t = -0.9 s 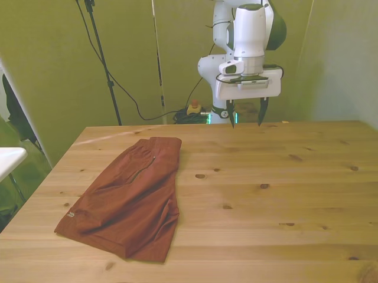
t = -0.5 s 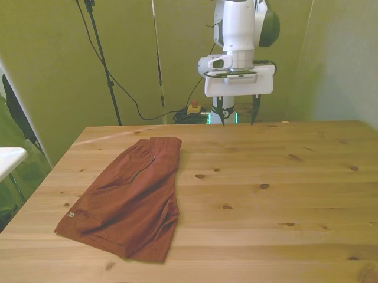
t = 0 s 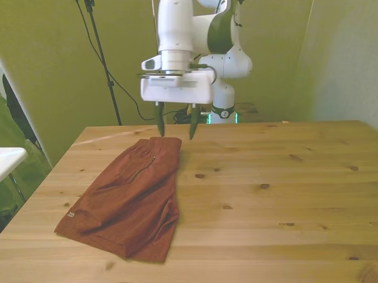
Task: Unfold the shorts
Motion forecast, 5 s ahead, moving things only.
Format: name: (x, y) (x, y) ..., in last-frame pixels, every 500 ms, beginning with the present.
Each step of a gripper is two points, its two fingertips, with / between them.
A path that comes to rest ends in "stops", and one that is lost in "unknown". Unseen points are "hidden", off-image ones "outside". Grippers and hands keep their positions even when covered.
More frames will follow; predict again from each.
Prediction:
rust-red shorts: (129, 203) (129, 203) (129, 203) (129, 203) (129, 203) (130, 203) (135, 203) (146, 203) (162, 205) (168, 207) (169, 207)
gripper: (166, 134)/(192, 137) (99, 152)/(117, 160) (83, 182)/(94, 191) (90, 203)/(100, 213) (93, 206)/(99, 212) (98, 209)/(101, 211) (134, 190)/(134, 190) (223, 190)/(223, 190) (256, 194)/(256, 194) (267, 196)/(267, 196) (264, 176)/(274, 177)

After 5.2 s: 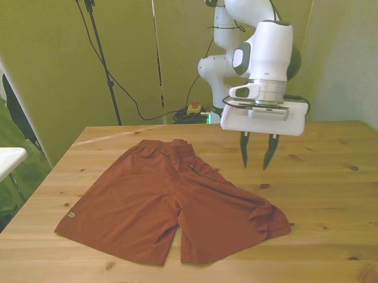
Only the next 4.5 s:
rust-red shorts: (169, 208) (169, 208) (169, 208) (169, 208) (171, 207) (178, 205) (184, 203) (190, 198) (197, 194) (204, 189)
gripper: (246, 163)/(259, 165) (183, 131)/(207, 135) (150, 136)/(176, 141) (156, 156)/(181, 159) (169, 161)/(187, 162) (187, 162)/(196, 162) (226, 151)/(226, 151) (248, 141)/(248, 141) (251, 138)/(251, 138) (251, 124)/(260, 123)

